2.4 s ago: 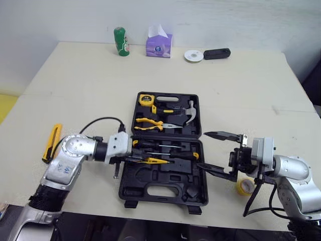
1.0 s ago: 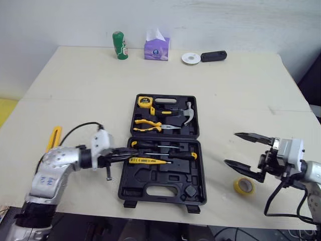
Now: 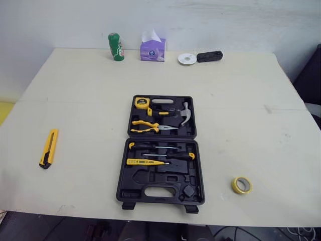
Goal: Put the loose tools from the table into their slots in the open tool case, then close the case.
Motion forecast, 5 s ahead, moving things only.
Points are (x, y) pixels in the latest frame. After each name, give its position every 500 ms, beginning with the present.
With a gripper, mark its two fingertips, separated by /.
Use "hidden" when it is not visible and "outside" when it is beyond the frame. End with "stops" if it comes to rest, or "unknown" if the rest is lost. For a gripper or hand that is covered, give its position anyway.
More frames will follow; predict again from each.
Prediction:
yellow utility knife: (49, 149) (43, 153) (49, 148) (49, 148) (50, 148) (53, 142) (72, 140) (107, 154) (143, 168) (164, 177) (164, 177)
left gripper: outside outside (25, 160)/(50, 163) (34, 153)/(57, 153) (44, 149)/(59, 148) (53, 143)/(60, 144) (69, 140)/(77, 142) (102, 154)/(108, 158) (134, 167)/(138, 173) (154, 175)/(157, 183) (159, 173)/(160, 182)
right gripper: outside (308, 152)/(307, 159) (242, 104)/(223, 130) (210, 114)/(200, 147) (191, 121)/(187, 159) (194, 122)/(190, 159) (201, 124)/(196, 161) (207, 136)/(203, 172) (213, 148)/(210, 184) (217, 155)/(214, 190) (217, 154)/(213, 188)

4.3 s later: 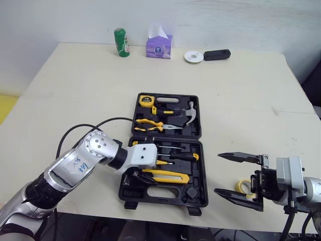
left gripper: (154, 175)/(156, 183) (155, 175)/(157, 183) (169, 168)/(168, 179) (175, 168)/(172, 178) (174, 174)/(170, 178) (173, 174)/(171, 178) (155, 164)/(155, 169) (68, 140)/(86, 148) (31, 142)/(56, 147) (71, 145)/(89, 158) (126, 147)/(135, 170)
right gripper: (217, 155)/(214, 190) (218, 154)/(214, 189) (214, 153)/(210, 187) (213, 154)/(209, 187) (214, 154)/(210, 187) (217, 153)/(212, 184) (239, 149)/(231, 176) (307, 146)/(297, 168) outside outside outside

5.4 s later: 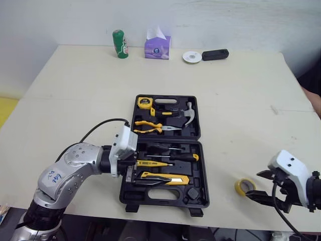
yellow tape roll: (245, 187) (241, 178) (237, 168) (227, 165) (197, 187) (193, 193) (196, 191) stops
left gripper: (170, 149)/(172, 180) (170, 150)/(173, 183) (171, 152)/(173, 185) (170, 154)/(172, 188) (163, 158)/(163, 190) (160, 160)/(160, 192) (160, 161)/(160, 193) (159, 161)/(160, 192) (158, 160)/(159, 190) (156, 158)/(157, 188) (154, 157)/(156, 186)
right gripper: (256, 174)/(245, 194) (248, 166)/(240, 181) (239, 158)/(235, 167) (226, 156)/(225, 160) (195, 176)/(196, 181) (191, 183)/(191, 188) (194, 181)/(193, 187) (195, 185)/(193, 190) (193, 187)/(191, 192) (189, 189)/(188, 194) (186, 191)/(185, 195)

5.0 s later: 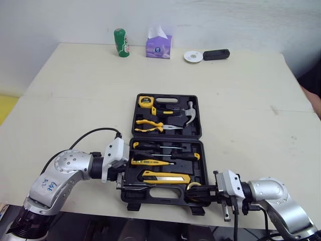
yellow utility knife: (164, 177) (163, 178) (163, 178) (162, 178) (164, 177) (166, 173) (167, 170) (167, 170) (166, 170) (162, 170) (162, 170)
yellow tape roll: (195, 191) (194, 191) (194, 192) (193, 191) (195, 190) (196, 188) (195, 187) (195, 187) (194, 187) (191, 186) (191, 186)
black plastic tool case: (166, 152) (165, 152) (165, 152) (164, 152) (166, 151) (169, 148) (170, 146) (170, 146) (169, 145) (165, 145) (164, 145)
left gripper: (154, 157)/(156, 186) (142, 146)/(147, 171) (129, 136)/(138, 156) (123, 137)/(127, 146) (129, 138)/(129, 140) (139, 132)/(138, 134) (135, 123)/(138, 127) (123, 112)/(133, 119) (141, 108)/(140, 111) (144, 112)/(144, 115) (144, 115)/(144, 118)
right gripper: (186, 191)/(185, 195) (197, 172)/(196, 176) (208, 154)/(208, 158) (204, 141)/(203, 144) (198, 137)/(198, 141) (202, 139)/(202, 142) (207, 135)/(207, 138) (212, 128)/(211, 131) (206, 123)/(206, 126) (204, 125)/(204, 128) (203, 126)/(203, 129)

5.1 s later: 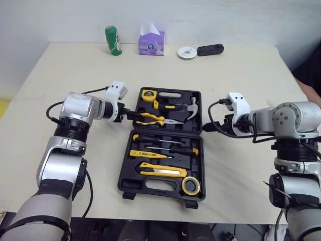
yellow utility knife: (161, 170) (161, 170) (162, 170) (166, 170) (168, 171) (170, 174) (172, 176) (172, 176) (170, 173) (164, 152) (160, 151)
yellow tape roll: (191, 186) (191, 186) (191, 186) (196, 183) (199, 183) (203, 185) (205, 186) (205, 185) (202, 184) (191, 166) (185, 167)
black plastic tool case: (164, 145) (164, 145) (165, 145) (167, 143) (169, 143) (171, 146) (172, 148) (172, 148) (170, 145) (170, 114) (167, 130)
left gripper: (144, 115)/(144, 118) (144, 115)/(144, 118) (145, 115)/(144, 118) (149, 105)/(148, 108) (141, 106)/(141, 109) (140, 120)/(139, 123) (141, 124)/(140, 127) (144, 124)/(143, 127) (144, 121)/(143, 125) (140, 95)/(141, 99) (135, 104)/(137, 107)
right gripper: (203, 126)/(203, 129) (197, 122)/(198, 126) (194, 124)/(194, 128) (192, 119)/(192, 123) (191, 118)/(191, 122) (191, 120)/(191, 124) (191, 120)/(191, 125) (191, 120)/(191, 125) (190, 120)/(190, 125) (206, 102)/(203, 106) (208, 119)/(204, 123)

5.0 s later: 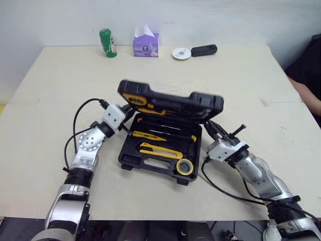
black plastic tool case: (167, 130) (173, 153) (176, 153) (178, 153) (177, 153) (179, 156) (182, 160) (183, 160) (181, 158) (179, 153) (182, 152)
left gripper: (135, 104)/(137, 107) (101, 121)/(113, 132) (106, 118)/(115, 127) (131, 111)/(133, 115) (149, 115)/(148, 118) (150, 123)/(149, 126) (149, 127)/(148, 130) (152, 124)/(152, 127) (152, 132)/(151, 135) (144, 143)/(143, 146) (152, 124)/(151, 127)
right gripper: (208, 119)/(204, 123) (223, 140)/(216, 148) (235, 157)/(228, 166) (220, 181)/(218, 185) (214, 182)/(213, 185) (216, 171)/(215, 175) (223, 176)/(222, 180) (221, 194)/(220, 198) (209, 182)/(208, 186) (208, 161)/(207, 165) (216, 154)/(215, 157)

